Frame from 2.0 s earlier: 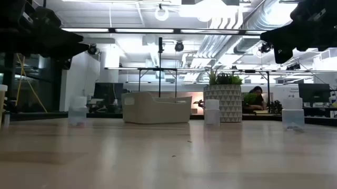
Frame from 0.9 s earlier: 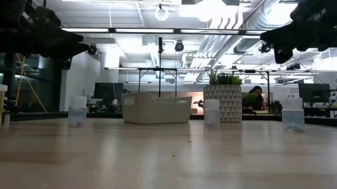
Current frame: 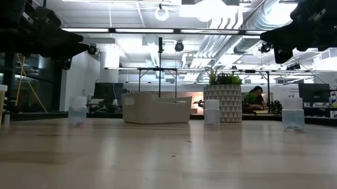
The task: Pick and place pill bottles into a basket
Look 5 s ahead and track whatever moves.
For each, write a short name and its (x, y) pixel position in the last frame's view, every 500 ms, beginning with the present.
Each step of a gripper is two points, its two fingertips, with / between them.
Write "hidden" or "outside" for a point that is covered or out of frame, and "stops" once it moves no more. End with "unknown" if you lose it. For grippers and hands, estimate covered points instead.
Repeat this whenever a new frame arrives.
robot's left gripper: (88, 48)/(81, 39) (88, 48)/(81, 39) (88, 48)/(81, 39) (89, 50)/(83, 40) (89, 51)/(84, 41) (90, 52)/(85, 43) (90, 52)/(86, 43) stops
robot's right gripper: (262, 36)/(261, 36) (262, 36)/(261, 36) (262, 36)/(261, 36) (262, 36)/(261, 36) (261, 37)/(261, 37) (256, 28)/(256, 28) (243, 17)/(242, 32) (216, 44)/(216, 54) (212, 83)/(212, 90) (210, 106)/(211, 109) (207, 105)/(209, 108)

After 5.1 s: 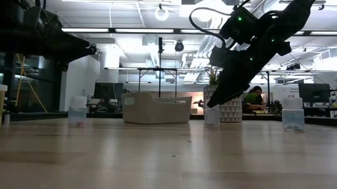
small clear pill bottle: (212, 113) (180, 73) (175, 87) (170, 102) (167, 110) stops
robot's right gripper: (208, 106)/(209, 108) (178, 64)/(181, 68) (165, 78)/(169, 80) (162, 101)/(166, 101) (162, 101)/(168, 102) (157, 62)/(164, 68) (226, 46)/(223, 54) (282, 55)/(270, 63) (302, 97)/(291, 101) (292, 102)/(282, 104) (291, 103)/(281, 104)

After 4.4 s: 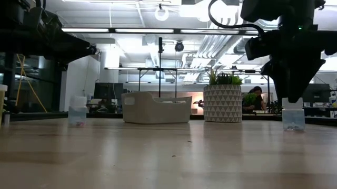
clear white-capped pill bottle: (293, 114) (292, 114) (292, 114) (239, 93) (186, 72) hidden hidden hidden hidden hidden hidden
robot's right gripper: (291, 102)/(282, 104) (292, 103)/(281, 104) (292, 108)/(282, 108) (270, 100)/(266, 102) (171, 42)/(174, 44) (161, 77)/(162, 79) (162, 105)/(163, 106) (158, 93)/(161, 95) (176, 44)/(176, 51) (319, 32)/(305, 52) outside

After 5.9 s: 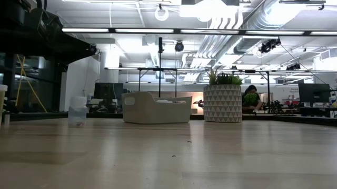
whitish pill bottle: hidden hidden hidden (221, 89) (174, 73) (180, 93) (179, 103) (179, 109) stops
robot's right gripper: outside outside outside (221, 85)/(222, 89) (172, 71)/(176, 74) (178, 92)/(181, 93) (177, 105)/(180, 106) (175, 96)/(180, 98) (140, 21)/(144, 29) (177, 37)/(178, 43) (236, 42)/(236, 43)

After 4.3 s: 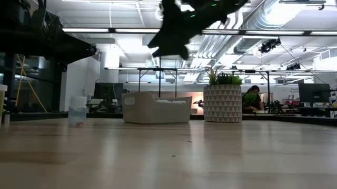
clear bottle with pink pills: (77, 111) (77, 111) (77, 111) (77, 111) (77, 111) (77, 111) (77, 111) (77, 111) (77, 111) (81, 111) (129, 83)
robot's left gripper: (92, 54)/(90, 46) (92, 54)/(90, 46) (92, 55)/(91, 47) (91, 55)/(93, 46) (98, 32)/(92, 9) (100, 50)/(90, 37) (96, 83)/(82, 70) (90, 98)/(75, 91) (85, 110)/(72, 106) (85, 112)/(79, 110) (140, 63)/(141, 61)
robot's right gripper: (148, 44)/(152, 52) (218, 40)/(218, 43) (253, 39)/(253, 40) (255, 45)/(255, 45) (254, 50)/(254, 50) (255, 56)/(255, 56) (255, 59)/(255, 59) stops

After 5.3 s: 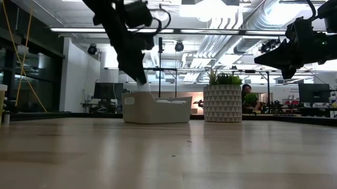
robot's left gripper: (142, 85)/(145, 83) (138, 105)/(141, 104) (139, 107)/(142, 106) (159, 63)/(159, 54) (102, 24)/(92, 7) (34, 63)/(12, 52) (12, 53)/outside (16, 82)/outside (13, 109)/outside (13, 116)/outside (7, 115)/outside

